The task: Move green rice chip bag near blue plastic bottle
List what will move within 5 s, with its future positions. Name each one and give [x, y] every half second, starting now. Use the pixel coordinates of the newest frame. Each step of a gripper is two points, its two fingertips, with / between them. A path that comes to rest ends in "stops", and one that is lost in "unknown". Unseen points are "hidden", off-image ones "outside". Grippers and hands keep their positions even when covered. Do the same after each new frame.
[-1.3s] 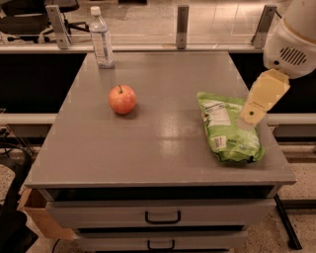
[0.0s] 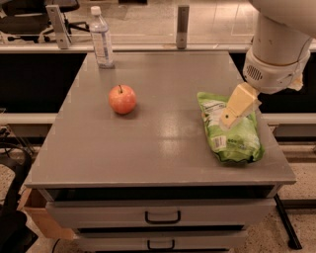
green rice chip bag: [230, 128] [230, 128] [230, 128] [230, 128] [230, 128] [230, 128] [229, 130] [228, 130] [229, 129] [229, 121] [229, 99]
robot gripper: [223, 127]/[297, 87] [220, 129]/[290, 94] [217, 130]/[284, 106] [213, 134]/[279, 114] [208, 140]/[272, 125] [203, 149]/[264, 135] [206, 156]/[258, 140] [210, 155]/[255, 141] [212, 154]/[255, 140] [212, 146]/[254, 131] [211, 125]/[253, 107]

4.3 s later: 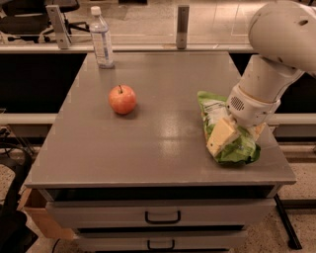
green rice chip bag: [230, 128] [229, 106] [219, 79] [189, 53] [145, 26] [149, 25] [152, 25] [158, 26] [157, 27] [150, 28] [143, 31]
robot gripper: [213, 154]/[255, 139] [211, 132]/[254, 115] [202, 107]/[243, 88] [176, 84]/[211, 63] [137, 58]/[164, 37] [138, 58]/[167, 38] [139, 58]/[169, 40] [143, 59]/[173, 42] [141, 58]/[171, 43] [136, 57]/[163, 44] [131, 59]/[157, 46]

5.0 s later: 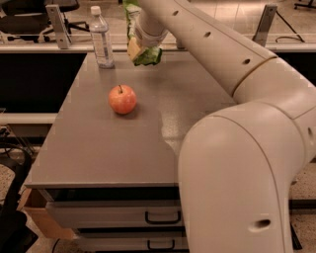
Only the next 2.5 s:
green rice chip bag: [143, 31] [141, 32] [136, 34] [136, 36] [134, 38] [131, 55]
robot gripper: [131, 59]/[157, 46] [128, 60]/[154, 47] [124, 61]/[150, 49] [124, 63]/[149, 51] [123, 65]/[148, 52] [116, 68]/[148, 57]

